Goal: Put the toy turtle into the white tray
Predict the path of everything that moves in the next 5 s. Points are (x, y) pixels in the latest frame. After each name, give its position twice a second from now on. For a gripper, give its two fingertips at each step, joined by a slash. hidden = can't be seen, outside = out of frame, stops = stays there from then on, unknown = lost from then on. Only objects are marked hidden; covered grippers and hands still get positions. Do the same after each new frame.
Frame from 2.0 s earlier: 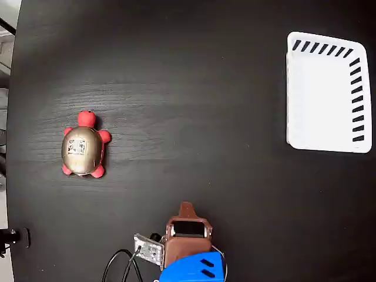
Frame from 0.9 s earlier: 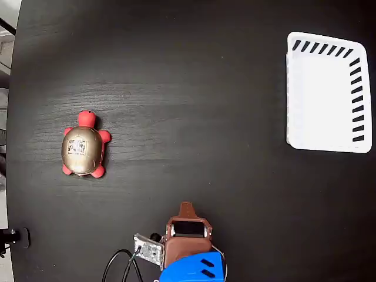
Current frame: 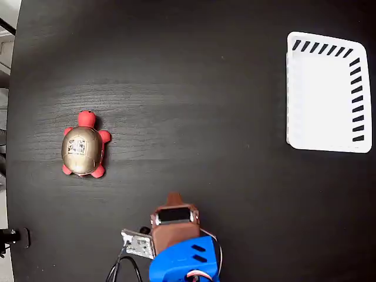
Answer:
red toy turtle with gold shell: (85, 146) (85, 146) (85, 146) (85, 146) (85, 146) (85, 146) (85, 146) (85, 146) (85, 146) (87, 145) (94, 145)
brown gripper on blue arm: (173, 192)/(175, 197) (148, 167)/(150, 174) (108, 142)/(120, 163) (66, 129)/(99, 165) (45, 136)/(96, 168) (42, 140)/(99, 165) (50, 133)/(103, 159) (60, 135)/(105, 157) (62, 136)/(105, 155) (66, 139)/(104, 155) (74, 139)/(110, 156)

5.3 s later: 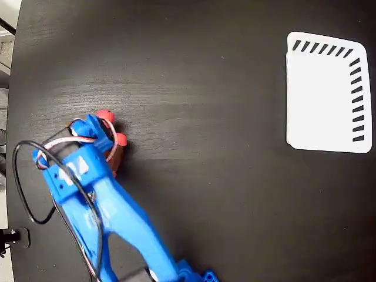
red toy turtle with gold shell: (99, 145) (136, 138) (220, 128) (308, 105) (340, 92) (332, 93) (330, 93) (328, 89) (327, 86) stops
brown gripper on blue arm: (78, 139)/(115, 157) (119, 124)/(149, 156) (215, 109)/(220, 150) (319, 87)/(294, 123) (356, 78)/(323, 108) (346, 79)/(316, 107) (349, 79)/(313, 107) (355, 78)/(313, 107) (352, 73)/(311, 107) (278, 71)/(256, 104) (207, 109)/(202, 130)

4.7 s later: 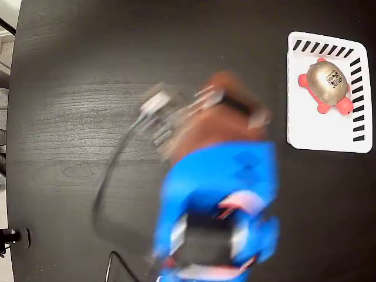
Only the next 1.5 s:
brown gripper on blue arm: (223, 73)/(214, 101) (193, 140)/(191, 156) (185, 179)/(186, 187) (186, 196)/(186, 202)

